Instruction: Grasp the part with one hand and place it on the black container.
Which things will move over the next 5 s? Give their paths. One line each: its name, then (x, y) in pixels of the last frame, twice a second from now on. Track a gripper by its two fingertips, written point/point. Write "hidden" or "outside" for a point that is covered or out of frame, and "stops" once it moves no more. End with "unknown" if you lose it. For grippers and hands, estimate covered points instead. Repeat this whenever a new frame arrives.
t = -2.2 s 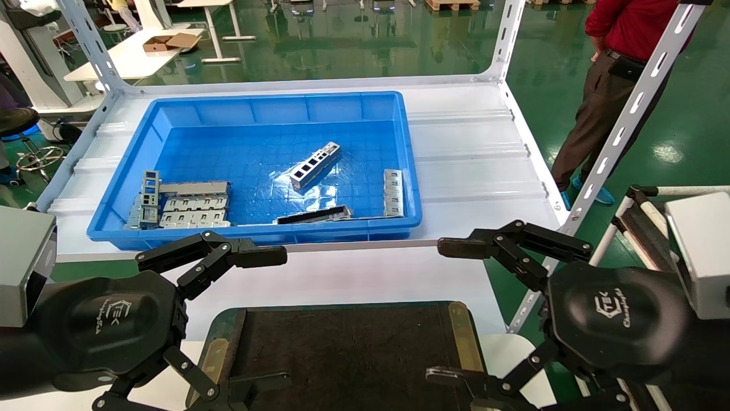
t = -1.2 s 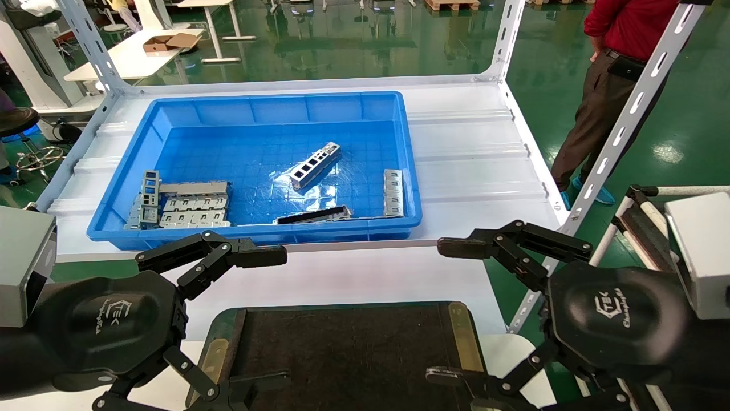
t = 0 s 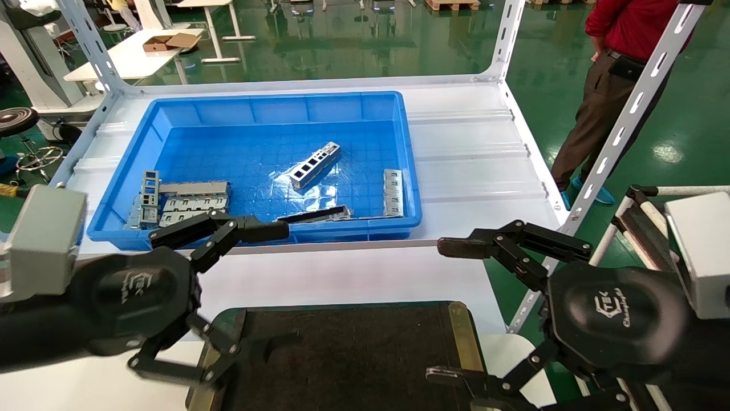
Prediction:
perforated silver metal part: (315, 166) (315, 166) (315, 166) (315, 166) (315, 166) (315, 166) (315, 166) (314, 165) (312, 160) (322, 140) (344, 134)
robot's left gripper: (262, 320)/(257, 232) (291, 239)/(270, 181) (311, 178)/(281, 141) (319, 167)/(289, 138) (319, 167)/(288, 143) (314, 171)/(282, 150) (310, 174)/(281, 156) (306, 173)/(287, 161) (303, 168)/(294, 163) (307, 146)/(300, 142) (322, 132)/(315, 128)
robot's right gripper: (443, 358)/(449, 259) (443, 358)/(449, 259) (443, 358)/(449, 259) (443, 358)/(449, 259) (443, 358)/(449, 259) (443, 358)/(449, 259) (440, 353)/(445, 262) (431, 333)/(435, 275) (426, 312)/(428, 292) (426, 304)/(427, 299) (426, 304)/(427, 299)

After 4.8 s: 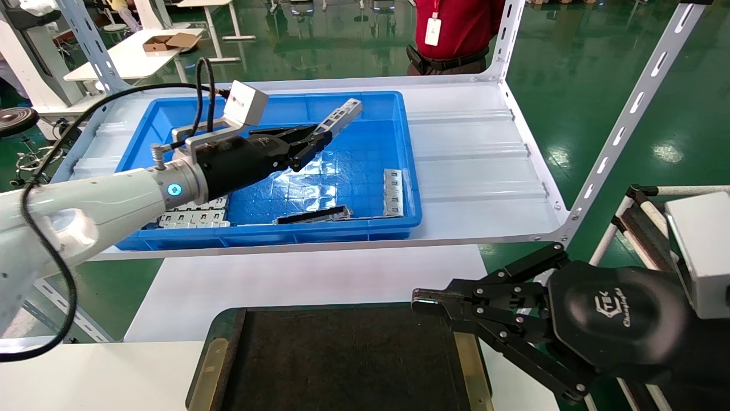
perforated silver metal part: (333, 124) (362, 148) (396, 276) (393, 373) (367, 348) (352, 335) (348, 333) (343, 337) (339, 342) (338, 345) (340, 348)
robot's left gripper: (315, 133)/(308, 128) (330, 157)/(324, 151) (350, 279)/(347, 270) (363, 379)/(359, 371) (354, 359)/(347, 356) (345, 346)/(338, 347) (344, 346)/(337, 347) (339, 350)/(332, 352) (334, 356)/(327, 358) (332, 366)/(324, 368) (337, 370)/(323, 373)

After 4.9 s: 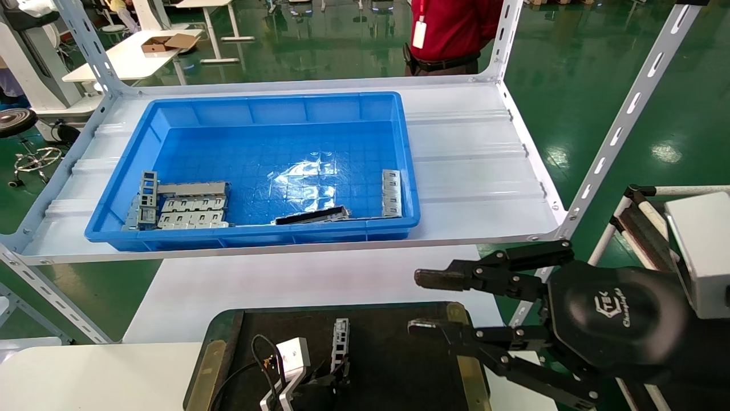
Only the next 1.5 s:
robot's left gripper: (335, 371)/(323, 374) (345, 359)/(321, 366) (354, 343)/(320, 350) (341, 342)/(305, 341)
robot's right gripper: (426, 311)/(428, 293) (430, 332)/(435, 276) (440, 352)/(445, 263) (443, 358)/(449, 259)

